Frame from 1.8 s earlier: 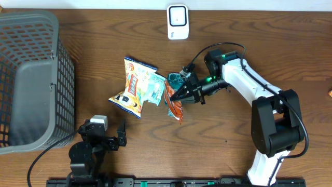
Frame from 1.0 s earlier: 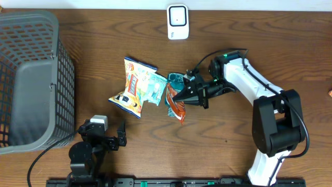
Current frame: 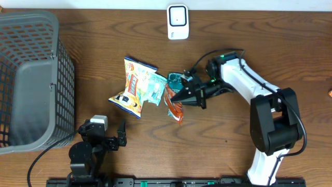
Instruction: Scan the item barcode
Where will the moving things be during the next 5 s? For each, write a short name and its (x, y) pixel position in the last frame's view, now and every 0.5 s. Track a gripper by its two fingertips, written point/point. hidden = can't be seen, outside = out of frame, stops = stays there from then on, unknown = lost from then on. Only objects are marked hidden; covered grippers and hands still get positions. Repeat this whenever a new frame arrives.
red-orange candy bar: (174, 103) (181, 110) (192, 98) (203, 87) (202, 88) (202, 87) (202, 87) (197, 91) (194, 89) (194, 78) (194, 66)
robot's right gripper: (173, 102)/(173, 102) (180, 107)/(180, 107) (194, 111)/(194, 111) (209, 64)/(209, 64) (194, 63)/(212, 70) (191, 78)/(207, 82) (201, 81)/(201, 81) (192, 84)/(192, 84) (189, 82)/(189, 82) (190, 84)/(190, 84) (196, 55)/(196, 55)

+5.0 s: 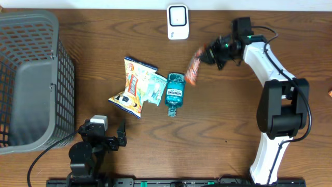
red-orange candy bar: (194, 66) (193, 57) (192, 49) (192, 48) (194, 51) (192, 56) (189, 60) (188, 57) (181, 32) (183, 28) (216, 45)
robot's right gripper: (196, 55)/(196, 55) (192, 27)/(192, 27) (187, 36)/(204, 40) (186, 52)/(203, 41) (198, 52)/(199, 51) (189, 71)/(189, 71) (188, 64)/(188, 64) (191, 61)/(191, 61) (177, 35)/(177, 35) (181, 31)/(181, 31) (207, 47)/(207, 47)

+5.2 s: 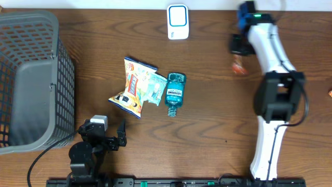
red-orange candy bar: (238, 55) (268, 65) (268, 65) (268, 65) (291, 78) (320, 100) (325, 106) stops
robot's right gripper: (244, 53)/(244, 53) (328, 80)/(328, 80) (285, 60)/(305, 68) (255, 54)/(276, 56) (272, 66)/(272, 66) (329, 100)/(329, 100) outside (258, 30)/(284, 46) (160, 76)/(185, 80) (163, 91)/(187, 92) (167, 99)/(183, 100)

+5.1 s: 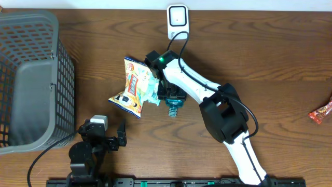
blue Listerine mouthwash bottle: (175, 93) (178, 100) (189, 103) (189, 103) (189, 103) (192, 103) (190, 99) (185, 99) (192, 96) stops
robot's right gripper: (168, 99)/(182, 100) (172, 105)/(186, 105) (185, 95)/(200, 95) (174, 93)/(196, 90) (182, 100)/(200, 98) (190, 101)/(198, 99) (185, 99)/(191, 97) (177, 101)/(182, 100) (189, 95)/(195, 93) (189, 95)/(198, 92) (188, 96)/(197, 93)

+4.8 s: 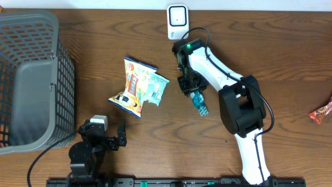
blue Listerine mouthwash bottle: (194, 96) (194, 96) (194, 96) (193, 95) (192, 94) (191, 92) (190, 91) (188, 90) (190, 92) (192, 93) (193, 69)
robot's right gripper: (189, 95)/(198, 93) (188, 93)/(196, 90) (185, 88)/(193, 86) (185, 86)/(192, 85) (186, 86)/(192, 85) (183, 79)/(189, 78) (186, 82)/(190, 81) (184, 82)/(187, 81) (188, 85)/(191, 85) (187, 90)/(189, 89) (193, 64)/(196, 63)

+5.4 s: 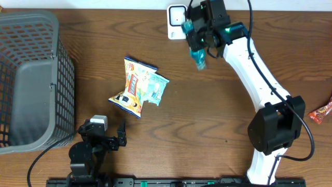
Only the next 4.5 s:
blue Listerine mouthwash bottle: (194, 45) (183, 23) hidden hidden hidden (331, 94) stops
light teal wipes packet: (155, 89) (155, 89) (155, 89) (155, 89) (155, 89) (155, 89) (155, 89) (155, 89) (156, 89) (162, 91)
robot's right gripper: (189, 36)/(193, 34) (183, 19)/(187, 17) (180, 16)/(183, 13) (218, 28)/(221, 25) (310, 57)/(314, 56) (327, 68)/outside (253, 13)/(275, 24) (151, 70)/(175, 70) (148, 86)/(171, 85) (158, 91)/(175, 90)

